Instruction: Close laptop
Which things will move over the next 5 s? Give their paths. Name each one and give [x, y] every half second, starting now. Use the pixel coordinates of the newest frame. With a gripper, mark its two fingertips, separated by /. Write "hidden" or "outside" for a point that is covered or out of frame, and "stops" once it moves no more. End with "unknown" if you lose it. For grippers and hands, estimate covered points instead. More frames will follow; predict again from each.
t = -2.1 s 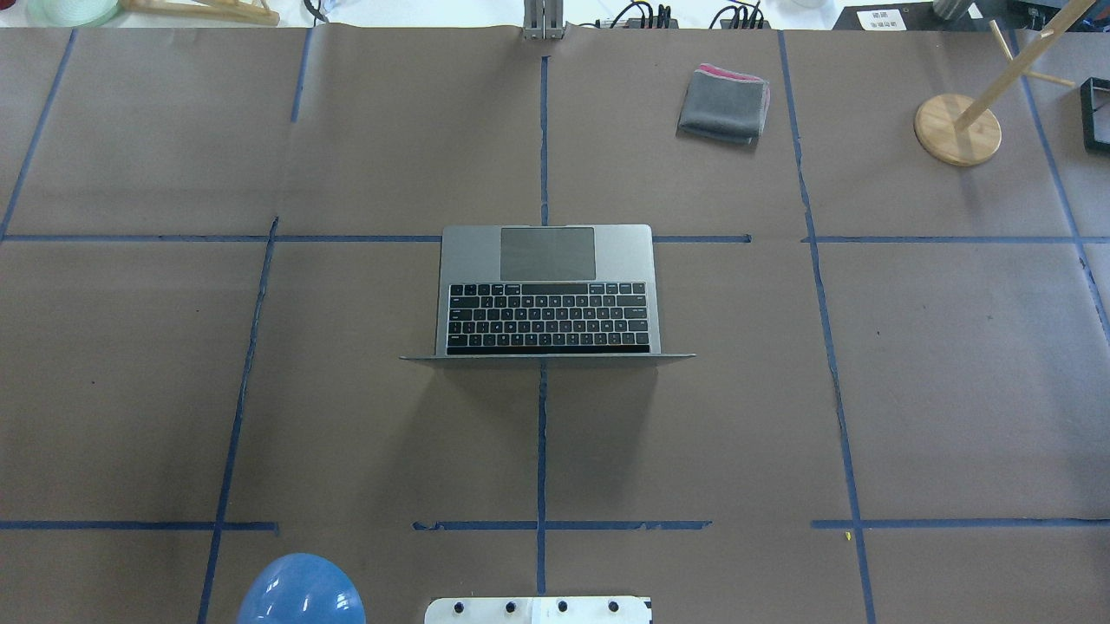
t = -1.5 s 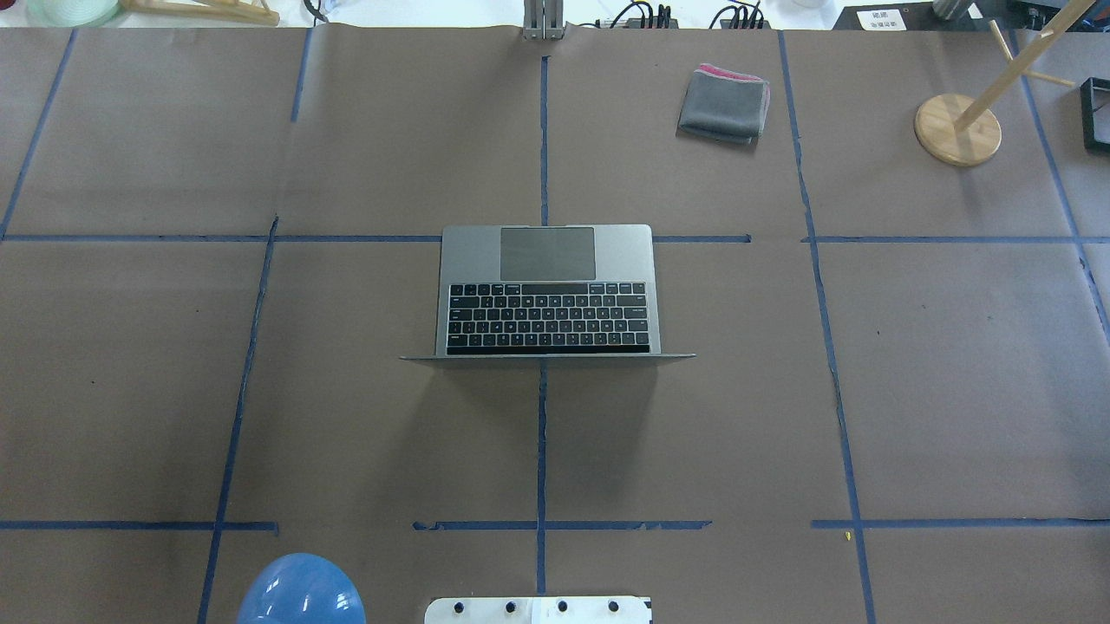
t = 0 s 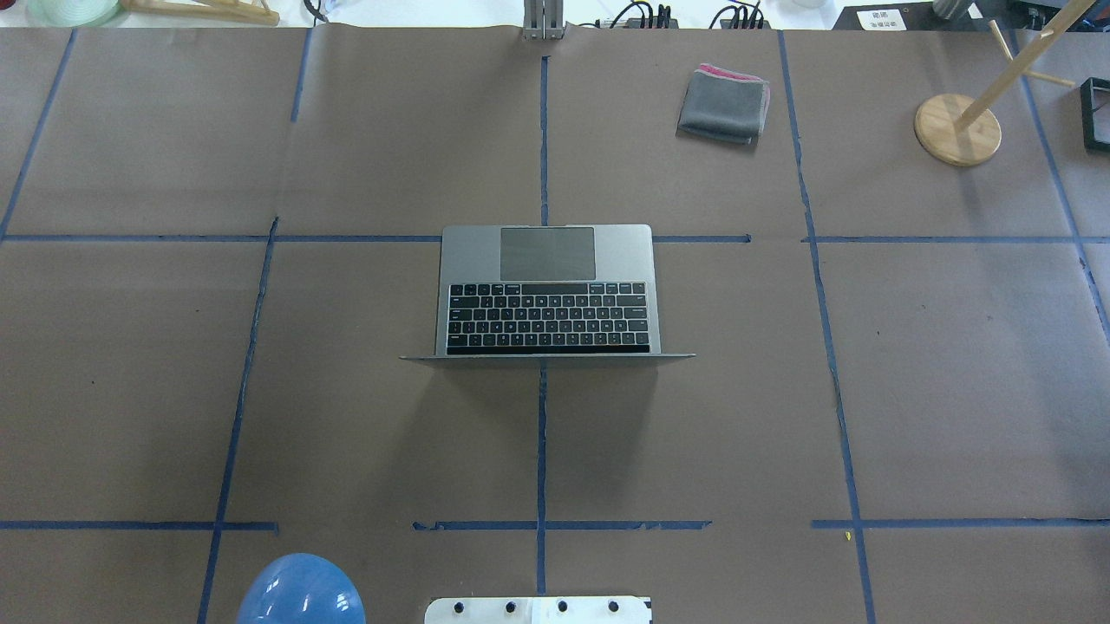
robot's left gripper: outside outside/[56, 190] [195, 246]/[269, 222] [343, 352]/[395, 334] [433, 414]/[434, 414] [477, 444]/[478, 443] [496, 446]/[497, 445] [496, 419]/[497, 419] [476, 359]/[477, 358] [467, 303]/[467, 303] [470, 266]/[470, 266]
robot's right gripper: outside outside [1063, 218]/outside [900, 275]/[946, 282] [793, 356]/[795, 356] [713, 427]/[713, 427] [666, 438]/[666, 438] [636, 401]/[636, 401] [619, 348]/[619, 348] [624, 291]/[624, 291] [628, 270]/[628, 270]

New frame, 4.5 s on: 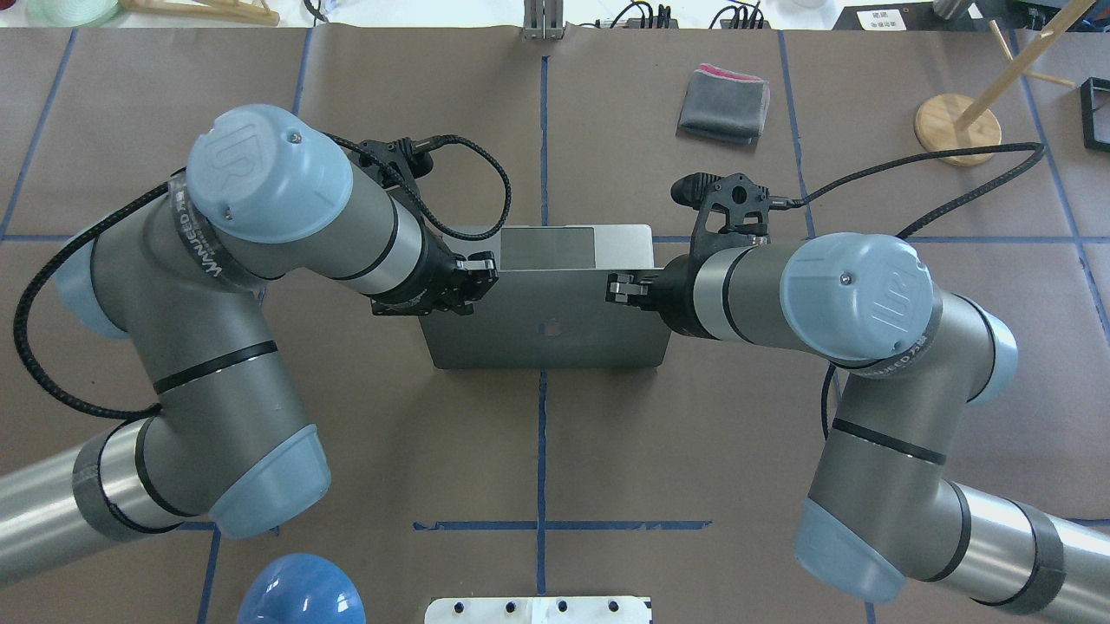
robot's left gripper: [466, 305]/[467, 305] [470, 267]/[471, 267] [472, 252]/[473, 252] [477, 242]/[478, 242] [474, 242]/[474, 242] [470, 245]/[471, 245] [456, 220]/[461, 219] [320, 188]/[366, 172] [132, 156]/[197, 145] outside outside
robot's right gripper: [623, 293]/[623, 293] [628, 270]/[628, 270] [613, 257]/[613, 257] [610, 239]/[610, 239] [617, 218]/[617, 218] [622, 207]/[622, 207] [651, 194]/[652, 194] [716, 191]/[776, 197] [880, 210]/[961, 196] [1064, 224]/outside outside

